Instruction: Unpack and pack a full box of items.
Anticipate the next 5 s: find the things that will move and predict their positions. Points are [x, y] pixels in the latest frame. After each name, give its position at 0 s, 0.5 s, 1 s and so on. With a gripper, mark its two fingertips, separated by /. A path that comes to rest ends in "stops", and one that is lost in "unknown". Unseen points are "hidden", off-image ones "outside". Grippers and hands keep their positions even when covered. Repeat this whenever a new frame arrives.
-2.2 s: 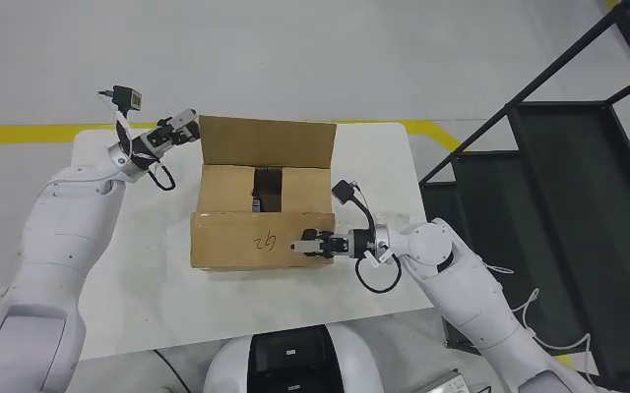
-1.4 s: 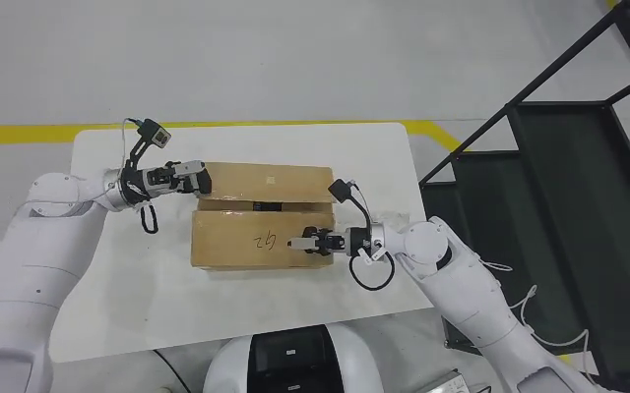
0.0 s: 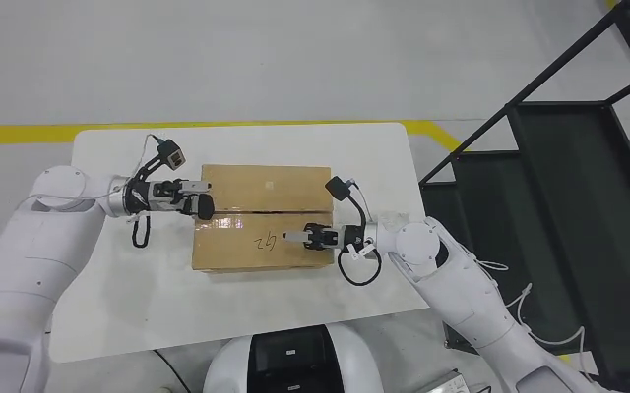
clear packing tape strip: [372, 220] [372, 220] [372, 220] [372, 220] [372, 220] [372, 220] [370, 214] [359, 207] [344, 200] [330, 199] [317, 197]
robot's right gripper: [284, 236]/[306, 236] [286, 235]/[306, 234] [317, 226]/[331, 230] [347, 237]/[357, 254] [354, 223]/[349, 244] [347, 204]/[335, 224] [363, 203]/[341, 211] [357, 199]/[334, 202] [326, 199]/[315, 205] [301, 199]/[299, 207] [282, 197]/[286, 203]

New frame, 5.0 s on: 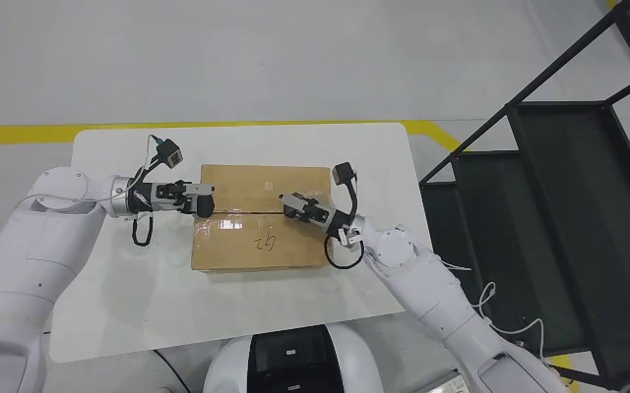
clear packing tape strip: [317, 197] [311, 196] [304, 194] [295, 195] [283, 200] [271, 204] [265, 205] [259, 206] [255, 207] stops
robot's left gripper: [213, 207]/[211, 188] [213, 207]/[211, 188] [213, 207]/[211, 188] [213, 207]/[211, 188] [213, 207]/[211, 188] [213, 207]/[211, 188] [185, 178]/[166, 159] [113, 172]/[79, 144] [99, 179]/[63, 152] stops
robot's right gripper: [282, 197]/[286, 203] [274, 192]/[284, 195] [284, 188]/[289, 189] [264, 196]/[264, 196] [246, 207]/[246, 207] [242, 209]/[244, 209] [232, 211]/[258, 208] [214, 211]/[244, 203] [188, 225]/[222, 213] [175, 216]/[209, 208] [166, 203]/[200, 206]

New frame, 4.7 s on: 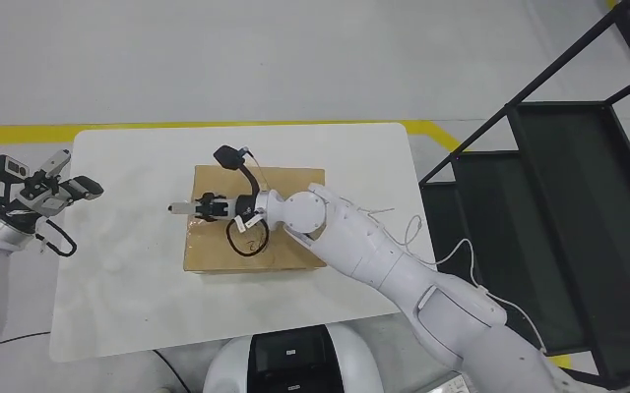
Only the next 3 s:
robot's right gripper: [170, 209]/[203, 206] [167, 197]/[200, 201] [198, 185]/[224, 196] [214, 189]/[242, 203] [257, 189]/[280, 207] [310, 188]/[316, 208] [388, 159]/[370, 170]

